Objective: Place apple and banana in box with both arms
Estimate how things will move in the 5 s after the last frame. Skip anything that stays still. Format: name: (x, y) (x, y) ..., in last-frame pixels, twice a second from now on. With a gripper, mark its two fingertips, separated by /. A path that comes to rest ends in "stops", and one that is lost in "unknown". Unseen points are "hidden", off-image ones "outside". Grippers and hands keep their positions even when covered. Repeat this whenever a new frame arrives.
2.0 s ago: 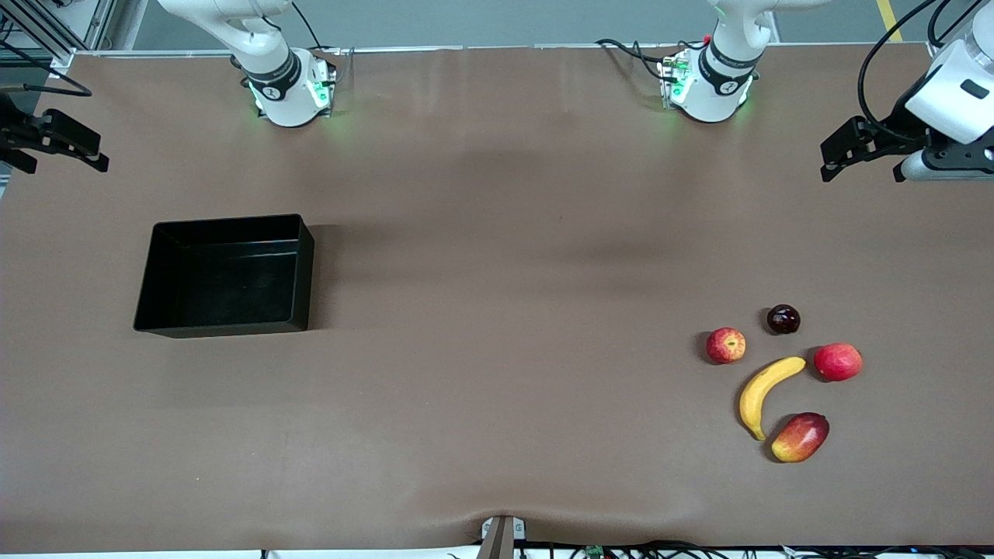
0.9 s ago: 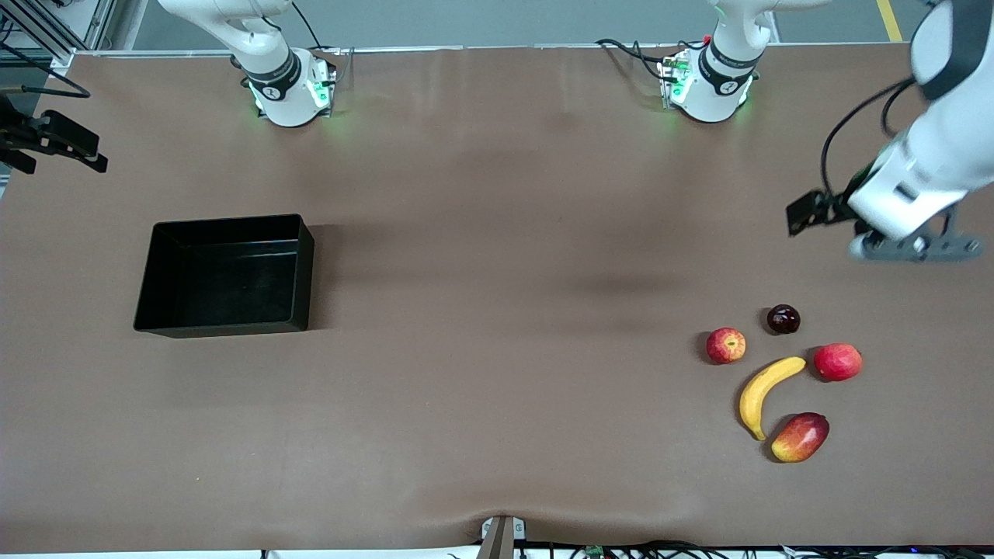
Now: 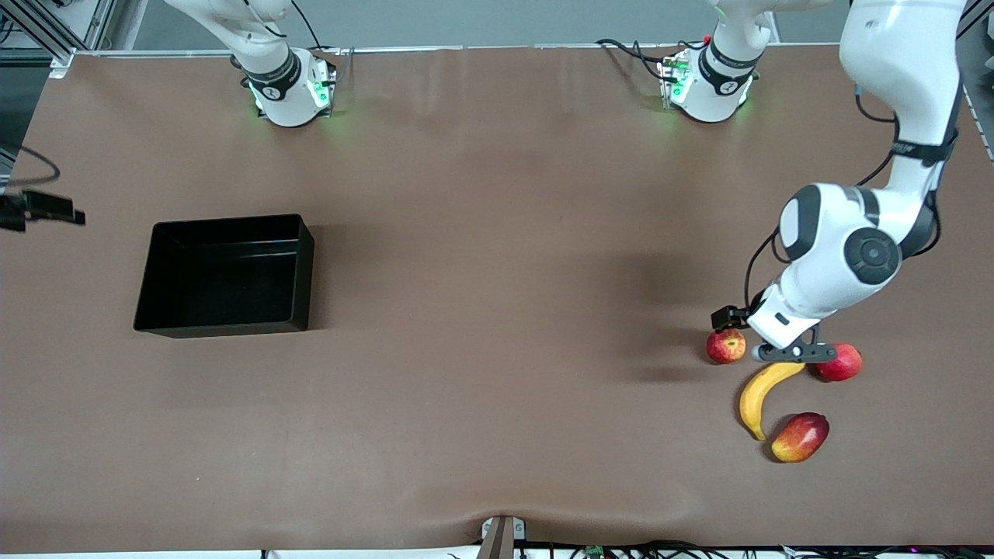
black box: (225, 276) (225, 276) (225, 276) (227, 272) (230, 263) (311, 272) (398, 282) (478, 288) (511, 288) stops
red-yellow apple: (725, 345) (725, 345) (726, 346) (735, 342) (749, 321) (743, 312) (736, 303) (730, 296) (693, 290) (626, 283) (589, 279)
robot's left gripper: (718, 330)/(763, 330) (708, 340)/(751, 341) (714, 344)/(743, 345) (723, 343)/(753, 344) (738, 318)/(771, 319) (717, 304)/(751, 304) (719, 296)/(753, 296) (719, 292)/(753, 292) (695, 285)/(729, 283) (616, 275)/(649, 274) (550, 276)/(581, 275)
robot's right gripper: (25, 225)/(81, 219) (75, 284)/(118, 276) (136, 284)/(169, 278) (157, 278)/(167, 276) (145, 277)/(147, 276) (195, 277)/(197, 277) (307, 277)/(309, 277) (406, 281)/(409, 281) (438, 287)/(444, 286) (328, 309)/(369, 310) (182, 312)/(231, 318)

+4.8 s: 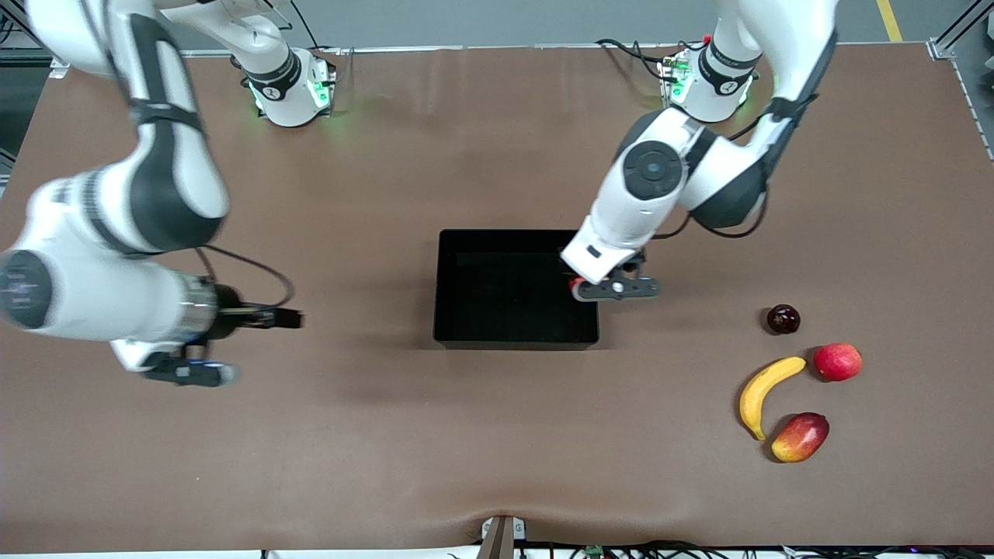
red-yellow apple: (589, 279) hidden hidden hidden hidden hidden hidden hidden (544, 270) stops
robot's left gripper: (570, 276)/(602, 275) (533, 277)/(563, 275) (535, 278)/(563, 275) (531, 272)/(558, 269) (529, 270)/(556, 267) (525, 268)/(556, 264) (535, 283)/(579, 277) (622, 322)/(669, 322) (693, 335)/(739, 347) (734, 350)/(776, 371) (749, 369)/(789, 394)
robot's right gripper: (248, 317)/(296, 321) (84, 262)/(136, 268) (26, 172)/(85, 180) (26, 176)/(91, 177) stops

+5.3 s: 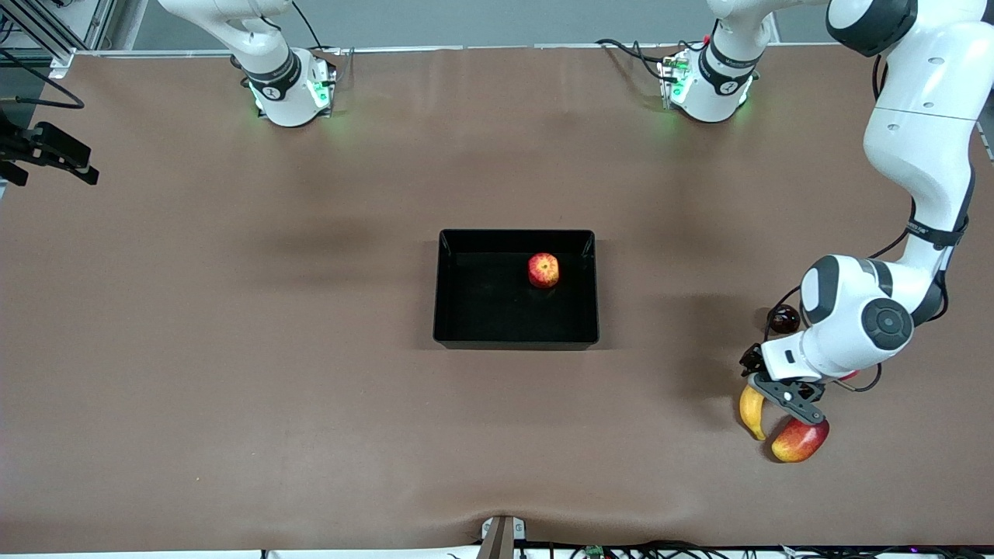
yellow banana: (764, 393) (757, 394) (720, 386) (645, 364) (583, 333) (520, 303) (495, 291) stops
robot's left gripper: (746, 374)/(777, 395) (747, 384)/(761, 394) (717, 377)/(732, 388) (626, 346)/(642, 354) (534, 306)/(552, 309) (492, 291)/(508, 293) (468, 282)/(484, 284) (472, 289)/(487, 291) (474, 293)/(488, 295) (459, 298)/(498, 303) (498, 310)/(548, 308)

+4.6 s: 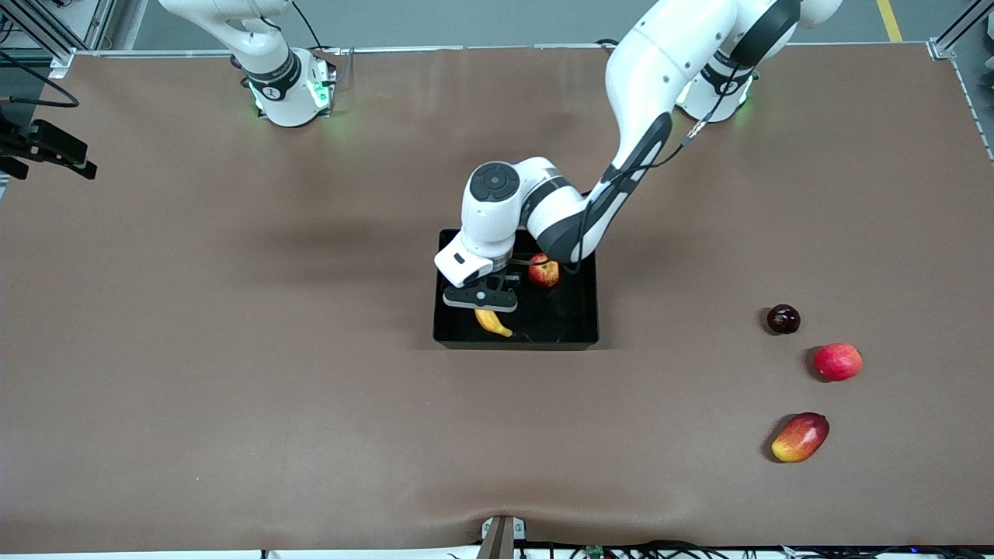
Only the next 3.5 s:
robot's left gripper: (457, 300)/(500, 304) (511, 309)/(562, 306) (607, 316)/(662, 301) (697, 303)/(754, 283) (789, 273)/(855, 256) (813, 232)/(882, 223) (820, 185)/(889, 179) (818, 172)/(885, 170)
robot's right gripper: (28, 173)/(92, 173) (31, 173)/(93, 173) (48, 185)/(106, 184) stops

